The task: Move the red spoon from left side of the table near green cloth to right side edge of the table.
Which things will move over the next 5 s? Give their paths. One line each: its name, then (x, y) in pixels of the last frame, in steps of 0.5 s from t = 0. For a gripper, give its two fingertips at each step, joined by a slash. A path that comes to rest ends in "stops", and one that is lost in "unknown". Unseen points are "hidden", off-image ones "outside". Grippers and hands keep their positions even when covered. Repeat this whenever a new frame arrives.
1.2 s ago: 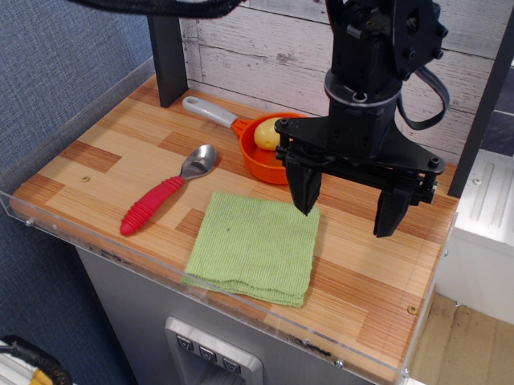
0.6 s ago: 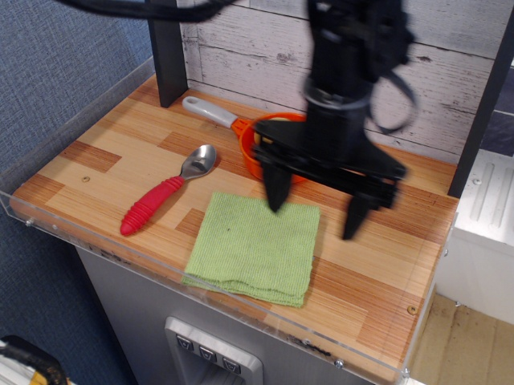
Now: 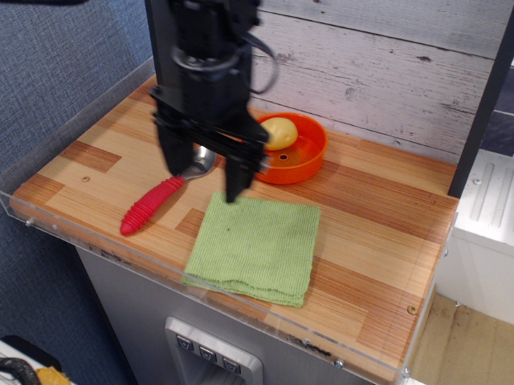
spoon with red handle: (167, 189) (167, 189) (167, 189) (167, 189) (167, 190) (160, 190) (144, 176) (161, 157) (225, 160) (316, 185) (369, 209)
black robot gripper: (177, 173)/(232, 201) (139, 165)/(186, 187) (136, 177)/(179, 198) (138, 193)/(178, 213) (147, 197)/(172, 211) (143, 198)/(163, 208) (127, 184)/(151, 194) (145, 162)/(173, 173) (209, 165)/(241, 175) (300, 194)/(333, 201) (352, 221)/(385, 226)

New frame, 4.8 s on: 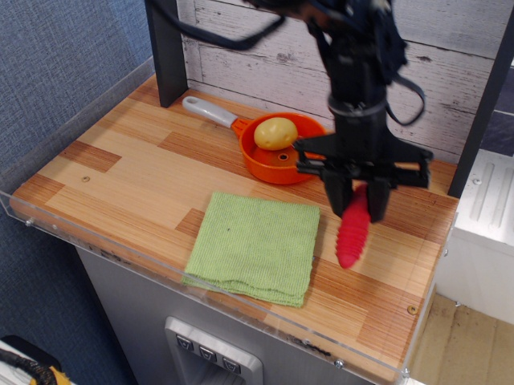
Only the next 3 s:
spoon with red handle: (358, 205) (386, 216) (392, 222) (396, 222) stops
black robot gripper: (341, 216)/(375, 222) (367, 228)/(401, 232) (373, 235)/(406, 239) (369, 226)/(412, 232) (357, 211)/(416, 220) (305, 180)/(369, 194) (228, 140)/(287, 158)

